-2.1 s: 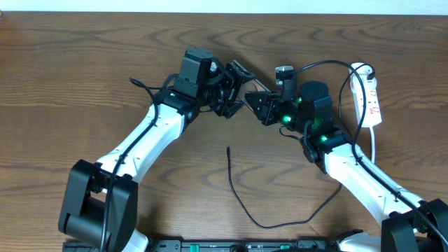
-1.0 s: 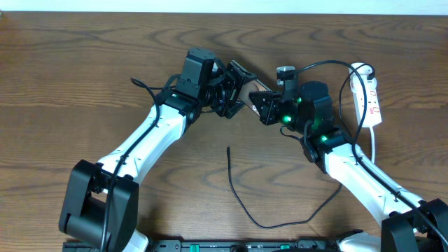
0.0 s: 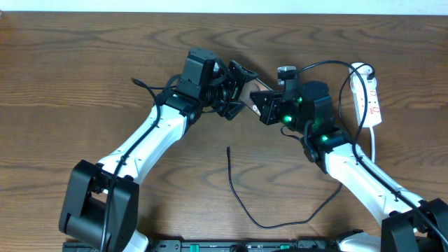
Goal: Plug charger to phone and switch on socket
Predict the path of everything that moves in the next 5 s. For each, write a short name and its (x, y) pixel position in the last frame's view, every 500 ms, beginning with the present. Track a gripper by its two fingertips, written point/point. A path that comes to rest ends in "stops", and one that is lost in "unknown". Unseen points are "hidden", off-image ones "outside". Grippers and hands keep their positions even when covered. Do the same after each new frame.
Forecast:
Galaxy smartphone: (250, 90) (262, 78) (265, 69) (258, 71) (243, 71) (237, 71) (235, 71) stops
robot's left gripper: (246, 102)/(258, 75) (241, 99)/(252, 72) (230, 93)/(240, 66) (229, 80)/(237, 53) (229, 77)/(237, 50) (228, 68)/(235, 45) (228, 67)/(234, 45) (227, 64)/(233, 47) (228, 63)/(232, 48) (229, 59)/(231, 53) (229, 56)/(230, 55)
robot's right gripper: (252, 94)/(253, 94) (267, 87)/(267, 87) (270, 72)/(270, 72) (265, 74)/(265, 74) (248, 75)/(248, 75) (243, 75)/(242, 76) (239, 77)/(239, 78) stops

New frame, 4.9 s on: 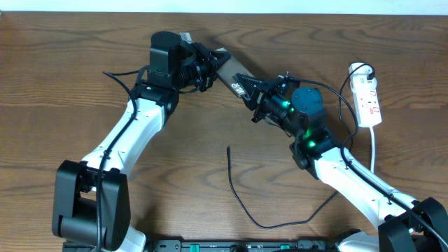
Galaxy smartphone: (232, 73) (234, 73) (225, 69) (178, 62) (167, 68) (155, 74) stops
robot's left gripper: (229, 56)/(230, 55) (229, 56)/(229, 55) (217, 52)/(217, 50) (173, 42)/(174, 41) (157, 47)/(157, 47) stops
robot's right gripper: (236, 78)/(235, 78) (237, 69)/(232, 86) (239, 62)/(229, 93) (242, 65)/(241, 90) (234, 85)/(253, 100) (231, 123)/(259, 131) (219, 128)/(249, 135) (217, 146)/(248, 151) (221, 154)/(244, 156) (224, 157)/(242, 158) (229, 157)/(236, 158)

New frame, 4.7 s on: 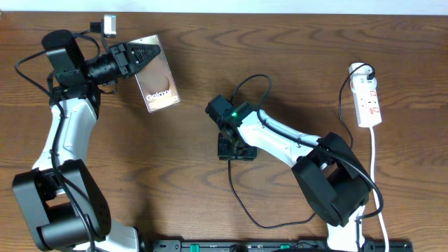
Galaxy smartphone: (155, 74) (155, 74) (155, 74) (155, 74) (154, 70) (151, 63) (149, 55) (149, 50) (149, 44) (149, 41) (154, 42)
black charging cable: (307, 220) (307, 220) (307, 220) (306, 220) (301, 214) (293, 200) (284, 186) (281, 180) (279, 176) (277, 173) (276, 171)
robot's left gripper: (158, 49)/(159, 49) (158, 49)/(159, 49) (158, 49)/(159, 49) (158, 49)/(159, 49) (159, 49)/(159, 49) (157, 44)/(158, 44) (152, 30)/(152, 30) (143, 12)/(143, 12) (149, 12)/(149, 12) stops
robot's right gripper: (226, 157)/(241, 157) (231, 157)/(235, 158) (230, 156)/(234, 156) (232, 154)/(232, 154) (198, 151)/(198, 151) (184, 143)/(184, 143) (186, 117)/(186, 117) (182, 100)/(182, 100) stops

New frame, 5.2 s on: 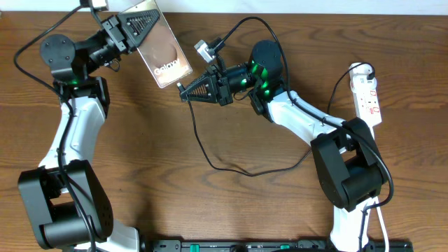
Galaxy smartphone: (157, 43) (157, 44) (160, 45) (160, 46) (162, 47) (164, 49) (166, 53) (169, 58) (160, 60) (142, 61) (145, 68)
black charging cable: (276, 171) (275, 169) (275, 169) (275, 169) (275, 169) (274, 169) (273, 169) (272, 169) (268, 169) (260, 165) (258, 169)
robot's left gripper: (157, 14)/(158, 14) (159, 16)/(159, 15) (162, 16)/(163, 16) (164, 17)/(164, 17) (168, 18)/(168, 18) (172, 24)/(172, 24) (173, 24)/(173, 24) (180, 34)/(180, 34) (162, 34)/(162, 34) (148, 35)/(148, 35) (150, 41)/(150, 41)
robot's right gripper: (183, 96)/(183, 96) (182, 95)/(182, 95) (182, 95)/(182, 95) (182, 96)/(182, 96) (183, 96)/(183, 96) (183, 98)/(183, 98) (184, 98)/(184, 98) (187, 95)/(183, 83) (190, 93)/(186, 80) (209, 68)/(217, 78) (233, 65)/(252, 79)

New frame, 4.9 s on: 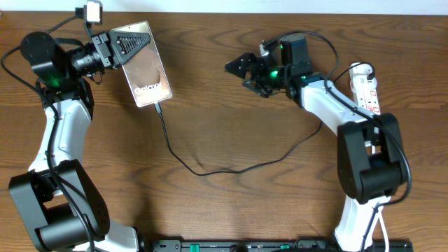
Galaxy smartphone: (143, 64) (152, 87) (154, 100) (155, 114) (157, 127) (158, 128) (159, 130) (160, 130) (158, 131) stops
black charging cable: (259, 165) (255, 185) (258, 192) (262, 198) (265, 205) stops
robot's left gripper: (149, 39)/(149, 39) (155, 67)/(156, 66) (152, 97)/(152, 96) (156, 107)/(157, 107) (153, 111)/(154, 110) (155, 115)/(156, 115) (156, 116)/(157, 115) (155, 116)/(156, 115) (154, 118)/(155, 117) stops
robot's right gripper: (228, 67)/(245, 82) (252, 58)/(278, 68) (257, 67)/(285, 76) (257, 68)/(286, 78) (258, 68)/(287, 78) (259, 69)/(288, 78) (259, 71)/(288, 80) (260, 72)/(290, 82) (261, 73)/(291, 83) (263, 76)/(293, 87) (264, 76)/(294, 86)

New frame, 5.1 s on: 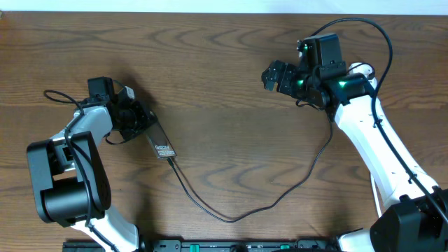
Galaxy smartphone: (158, 134) (158, 134) (159, 135) (159, 135) (158, 135) (158, 135) (162, 135) (166, 133) stops
robot's left gripper: (154, 121)/(155, 120) (154, 121)/(155, 121) (154, 122)/(155, 121) (154, 122)/(155, 121) (152, 123)/(154, 121) (151, 123)/(155, 121) (148, 124)/(156, 117) (148, 124)/(157, 117) (147, 124)/(158, 116) (143, 124)/(161, 111) (146, 120)/(164, 105)

